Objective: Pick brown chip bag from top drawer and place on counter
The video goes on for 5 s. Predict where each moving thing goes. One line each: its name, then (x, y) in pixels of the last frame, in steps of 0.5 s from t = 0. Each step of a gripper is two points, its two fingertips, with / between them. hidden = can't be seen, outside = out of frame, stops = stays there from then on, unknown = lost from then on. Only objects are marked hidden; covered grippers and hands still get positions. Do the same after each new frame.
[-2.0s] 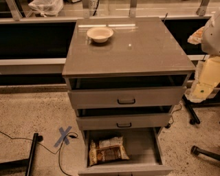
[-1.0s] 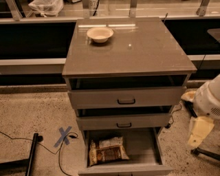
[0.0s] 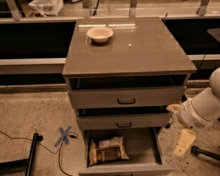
robot gripper: (167, 108)/(178, 155) (159, 111)/(167, 156) (151, 114)/(156, 157) (145, 115)/(147, 156) (140, 112)/(141, 152) (131, 112)/(134, 150) (120, 118)/(127, 153) (117, 124)/(127, 157) (118, 128)/(127, 160) (120, 131)/(129, 162) (122, 135)/(131, 164)

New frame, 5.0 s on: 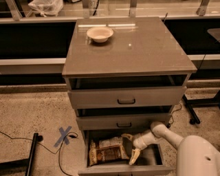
brown chip bag: (108, 151) (108, 151) (108, 151) (108, 151) (107, 152) (107, 151) (109, 150) (113, 149) (109, 155) (135, 147) (160, 140)
robot gripper: (122, 135)/(131, 164) (126, 136)/(129, 164) (124, 136)/(123, 161) (121, 138)/(118, 157) (119, 141)/(117, 155) (118, 144)/(117, 151) (119, 143)/(118, 148) (121, 144)/(121, 148) (122, 151)/(122, 154) (151, 140)/(152, 144) (181, 129)/(182, 133)

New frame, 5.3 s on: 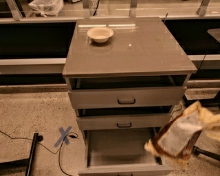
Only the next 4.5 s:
brown chip bag: (177, 135) (176, 96) (170, 67) (164, 64) (151, 55) (145, 51) (145, 43) (148, 39) (150, 43) (152, 46)
robot gripper: (200, 121)/(201, 126) (197, 76)/(198, 82) (190, 43)/(192, 50) (183, 40)/(185, 48) (164, 32)/(165, 40) (153, 25)/(154, 32) (152, 17)/(153, 23) (155, 9)/(156, 19) (156, 4)/(154, 26) (156, 0)/(153, 31)

